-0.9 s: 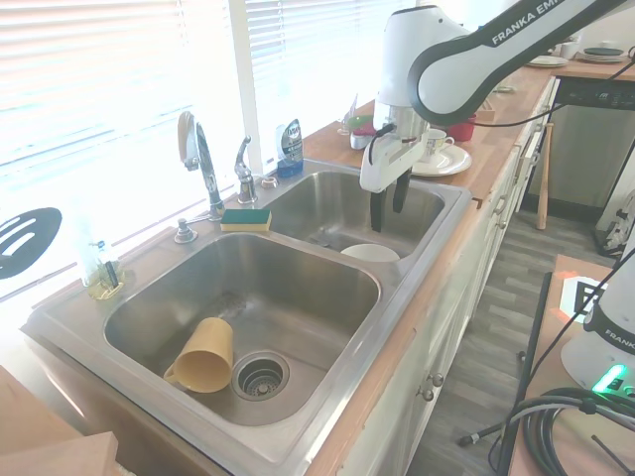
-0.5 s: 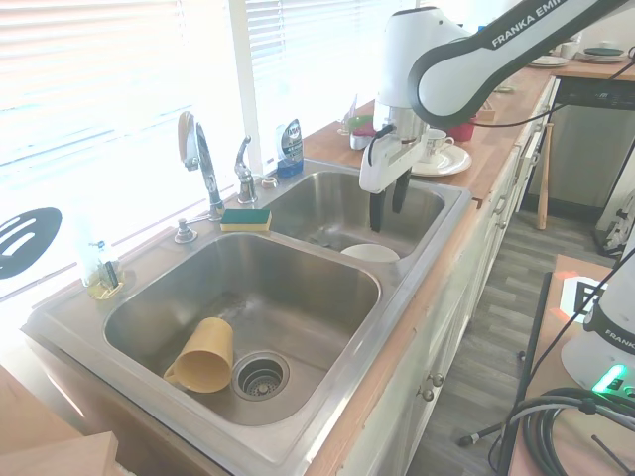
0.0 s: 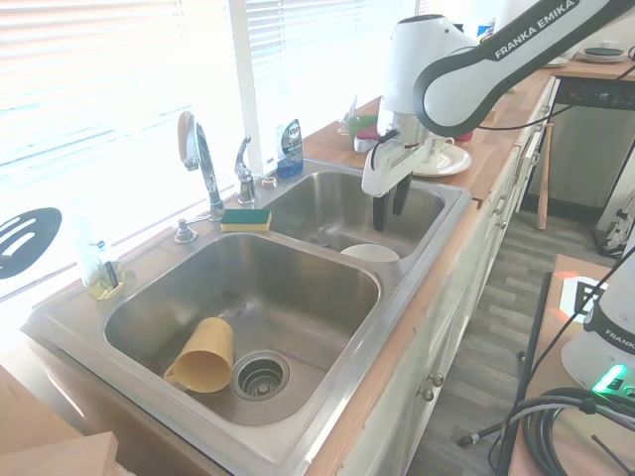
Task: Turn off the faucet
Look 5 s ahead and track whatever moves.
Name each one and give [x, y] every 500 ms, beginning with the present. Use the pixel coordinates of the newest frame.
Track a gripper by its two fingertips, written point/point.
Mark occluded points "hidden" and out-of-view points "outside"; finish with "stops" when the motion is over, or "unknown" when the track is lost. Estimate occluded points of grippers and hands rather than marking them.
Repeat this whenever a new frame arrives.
robot gripper with black fingers: [379, 231]/[397, 214] [378, 220]/[388, 211] [325, 189]/[328, 187] [260, 142]/[263, 140] [250, 143]/[253, 141] [249, 151]/[252, 149] [267, 175]/[270, 173] [260, 167]/[263, 165] [241, 143]/[243, 141] [239, 138]/[242, 136] [246, 144]/[249, 142]

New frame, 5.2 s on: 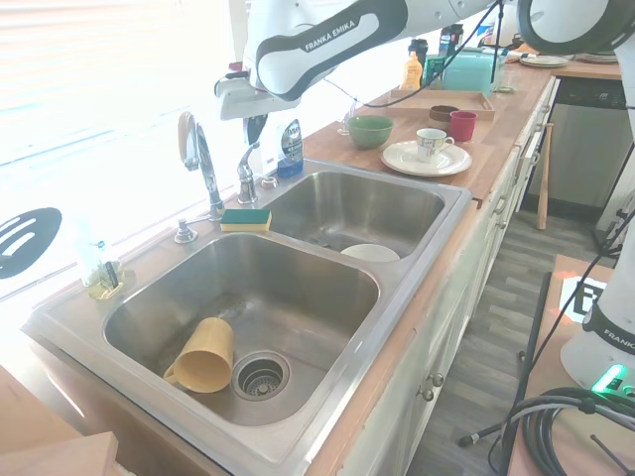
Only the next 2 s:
robot gripper with black fingers: [249, 146]/[252, 144] [261, 159]/[264, 157] [286, 169]/[289, 167] [340, 186]/[343, 185] [397, 206]/[400, 205]

